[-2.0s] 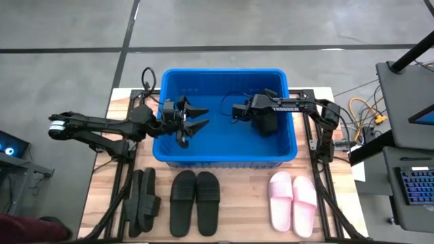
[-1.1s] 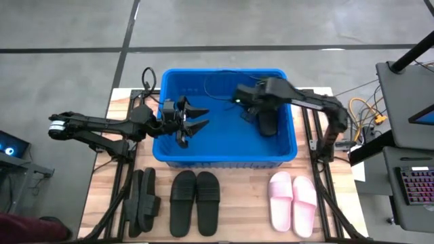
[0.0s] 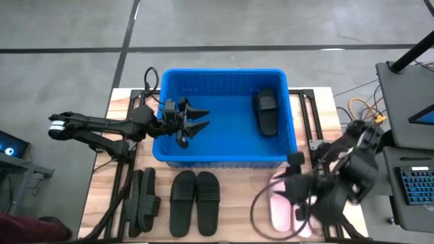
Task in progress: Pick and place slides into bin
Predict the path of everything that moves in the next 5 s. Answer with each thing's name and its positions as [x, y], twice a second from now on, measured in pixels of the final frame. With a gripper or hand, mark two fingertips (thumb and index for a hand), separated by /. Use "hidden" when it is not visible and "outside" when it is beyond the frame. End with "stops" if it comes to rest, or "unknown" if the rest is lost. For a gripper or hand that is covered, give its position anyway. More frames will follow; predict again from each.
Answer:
pink slide sandal: [281, 201] [281, 201] [281, 201] [281, 201] [279, 206] [274, 208] [260, 164] [247, 119] [243, 114] stops
robot's left gripper: [208, 111]/[208, 119] [209, 112]/[209, 120] [209, 112]/[209, 121] [210, 113]/[210, 122] [209, 113]/[210, 122] [209, 113]/[210, 122] [208, 112]/[208, 121] [196, 100]/[197, 109] [193, 98]/[194, 107] [194, 99]/[195, 108] [196, 101]/[197, 110]
robot's right gripper: [274, 190]/[273, 179] [279, 209]/[279, 200] [281, 211]/[281, 202] [284, 196]/[285, 190] [283, 194]/[283, 193] [269, 196]/[269, 196] [263, 141]/[263, 141] [250, 104]/[250, 104] [242, 98]/[242, 98] [243, 99]/[243, 99] [245, 102]/[245, 102]

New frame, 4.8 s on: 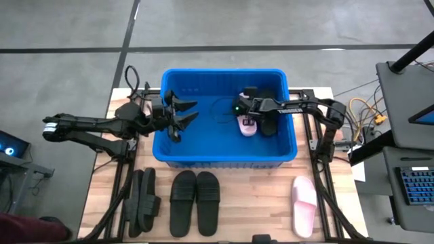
robot's left gripper: [196, 101]/[197, 110] [197, 101]/[198, 110] [197, 102]/[199, 111] [197, 102]/[199, 111] [197, 102]/[199, 111] [198, 103]/[199, 112] [198, 103]/[199, 112] [199, 104]/[199, 113] [200, 106]/[201, 114] [201, 109]/[203, 118] [202, 109]/[203, 118]
robot's right gripper: [245, 101]/[245, 101] [246, 102]/[246, 102] [246, 103]/[247, 99] [246, 104]/[247, 95] [245, 106]/[246, 97] [247, 114]/[247, 106] [236, 110]/[238, 103] [240, 132]/[242, 123] [277, 188]/[276, 177] [293, 210]/[292, 198] [305, 214]/[305, 204]

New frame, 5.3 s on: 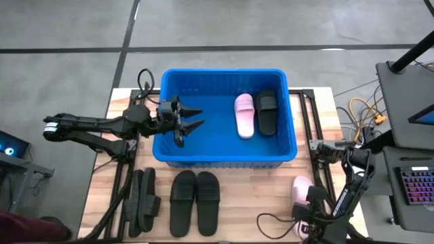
pink slide sandal: [304, 206] [305, 205] [301, 184] [297, 164] [280, 138] [257, 110] [247, 112] stops
robot's right gripper: [306, 207]/[308, 199] [308, 197]/[310, 192] [299, 204]/[299, 204] [292, 169]/[292, 169] [287, 116]/[287, 116] [260, 96]/[260, 96] [249, 99]/[249, 99] [247, 101]/[247, 101] [247, 102]/[247, 101] [247, 106]/[248, 101] [250, 111]/[252, 103]

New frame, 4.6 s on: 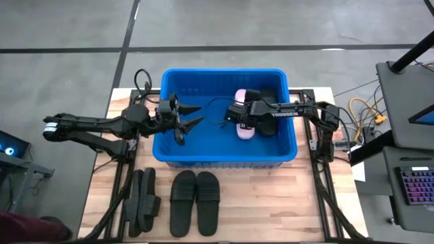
robot's left gripper: [200, 106]/[202, 115] [200, 107]/[202, 116] [201, 107]/[202, 116] [201, 107]/[202, 116] [201, 107]/[202, 116] [201, 107]/[202, 116] [204, 122]/[201, 131] [213, 157]/[211, 166] [190, 192]/[190, 201] [183, 195]/[184, 204] [183, 190]/[184, 199]
robot's right gripper: [247, 107]/[249, 101] [249, 110]/[251, 103] [249, 107]/[251, 99] [240, 105]/[243, 96] [224, 103]/[228, 91] [262, 115]/[262, 108] [265, 119]/[265, 115] [266, 118]/[266, 115] [266, 117]/[266, 114] [264, 119]/[264, 117] [263, 119]/[264, 117]

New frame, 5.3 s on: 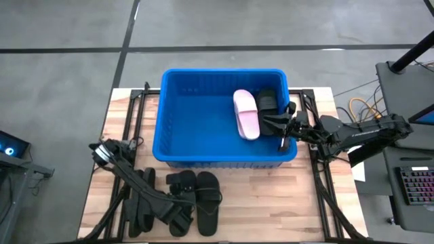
black slide sandal: [182, 203] [195, 183] [207, 164] [217, 142] [216, 117] [215, 119] [218, 118] [220, 117] stops
human hand: outside outside outside [37, 207]/[41, 213] [62, 165]/[62, 176] [99, 97]/[99, 106] [129, 61]/[128, 68] [159, 25]/[157, 31] [176, 4]/[174, 9] outside outside
robot's left gripper: [183, 191]/[184, 195] [180, 193]/[180, 194] [204, 171]/[204, 171] [215, 120]/[215, 120] [209, 99]/[209, 99] [215, 103]/[215, 103] [218, 98]/[218, 98] [221, 100]/[221, 100] [220, 100]/[220, 100] [221, 98]/[226, 107] [221, 102]/[226, 115]
robot's right gripper: [263, 119]/[264, 117] [263, 119]/[264, 117] [263, 119]/[264, 117] [269, 115]/[269, 113] [280, 108]/[280, 105] [288, 102]/[288, 100] stops

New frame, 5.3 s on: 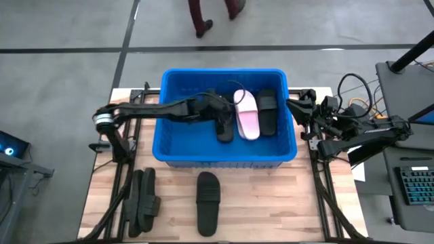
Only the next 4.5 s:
black slide sandal: [208, 203] [208, 203] [208, 203] [208, 203] [208, 202] [208, 200] [218, 183] [229, 166] [229, 143] [216, 110]
human hand: outside outside outside outside outside outside outside outside [27, 25]/[19, 28] [22, 16]/[18, 23]
robot's left gripper: [225, 103]/[231, 117] [229, 126]/[229, 144] [226, 178]/[224, 196] [213, 197]/[214, 215] [208, 187]/[211, 203] [208, 185]/[210, 195] [210, 200]/[210, 201] [231, 180]/[231, 181] [228, 119]/[228, 119] [214, 95]/[214, 95]
robot's right gripper: [288, 102]/[288, 100] [286, 103]/[286, 101] [284, 105]/[284, 103] [279, 109]/[279, 107] [279, 109]/[279, 107] [279, 109]/[279, 108] [279, 109]/[279, 107] [279, 109]/[279, 107] [282, 108]/[282, 106] [288, 105]/[288, 103]

